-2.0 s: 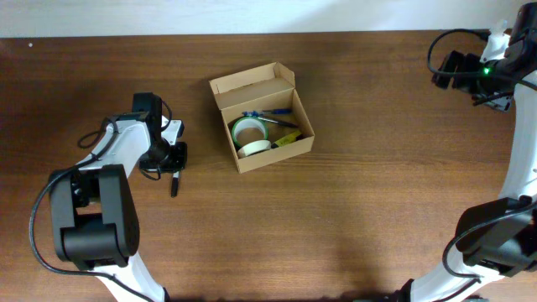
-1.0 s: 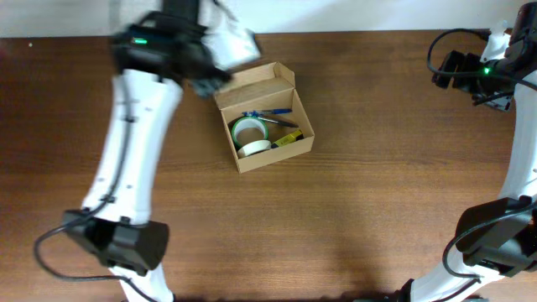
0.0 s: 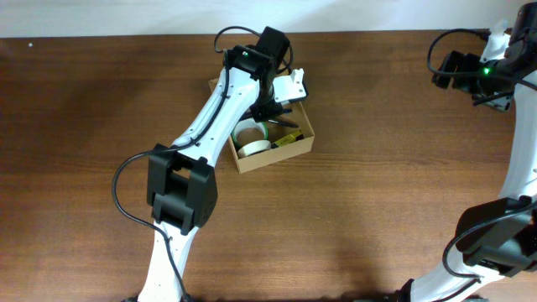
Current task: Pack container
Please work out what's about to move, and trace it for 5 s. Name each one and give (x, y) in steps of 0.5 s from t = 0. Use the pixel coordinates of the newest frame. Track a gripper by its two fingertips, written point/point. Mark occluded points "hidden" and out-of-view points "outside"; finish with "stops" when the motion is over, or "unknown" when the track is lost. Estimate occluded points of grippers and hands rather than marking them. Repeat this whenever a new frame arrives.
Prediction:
cardboard box: (262, 118) (262, 118) (262, 118) (262, 118) (261, 118) (260, 118) (259, 117) (259, 116) (259, 115) (259, 112) (256, 104)
robot's left gripper: (269, 108)/(269, 110) (267, 101)/(272, 114) (169, 23)/(187, 32) (143, 92)/(154, 90) (169, 115)/(178, 113) (169, 115)/(179, 113) (171, 105)/(180, 103) (203, 106)/(207, 103) (224, 107)/(224, 107) (225, 87)/(225, 87) (227, 73)/(227, 73)
robot's right gripper: (434, 79)/(473, 94) (434, 79)/(473, 94) (435, 63)/(474, 77) (423, 89)/(424, 89) (345, 137)/(345, 137) (311, 144)/(311, 144) (310, 138)/(310, 138) (329, 102)/(329, 102) (315, 113)/(315, 113) (300, 106)/(300, 106) (296, 83)/(296, 83)

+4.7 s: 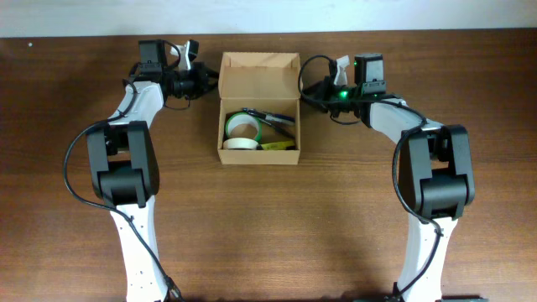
cardboard box: (259, 108) (254, 102) (251, 99) (251, 109) (254, 127) stops
robot's left gripper: (226, 79)/(226, 79) (228, 74)/(228, 74) (222, 66)/(222, 66) (218, 71)/(218, 71) (220, 79)/(220, 79) (194, 89)/(194, 89) (218, 129)/(218, 129) (226, 135)/(226, 135) (226, 134)/(226, 134) (158, 45)/(164, 47) (91, 76)/(101, 76)
robot's right gripper: (299, 97)/(299, 97) (294, 83)/(294, 83) (293, 79)/(293, 80) (291, 73)/(291, 73) (283, 86)/(283, 86) (306, 117)/(306, 117) (300, 128)/(300, 128) (296, 137)/(296, 137) (298, 134)/(298, 134) (359, 66)/(359, 66) (460, 83)/(460, 83)

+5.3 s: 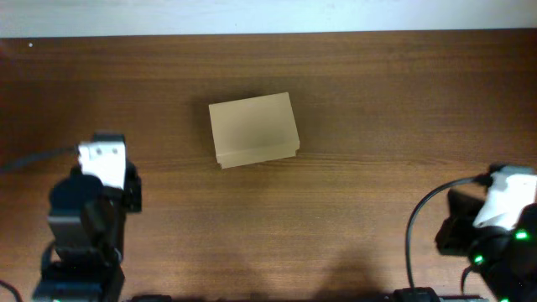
robot's left gripper: (95, 150)/(118, 150) (88, 180)/(145, 180) (88, 180)/(145, 180) (88, 180)/(145, 180) (88, 180)/(144, 180) (88, 180)/(144, 180) (88, 180)/(144, 180) (88, 180)/(144, 180) (84, 205)/(142, 200) (117, 212)/(166, 211) (123, 206)/(170, 205)
robot's right gripper: (452, 187)/(452, 187) (408, 207)/(461, 210) (408, 207)/(461, 210) (420, 170)/(475, 177) (399, 191)/(444, 197) (390, 198)/(432, 204) stops

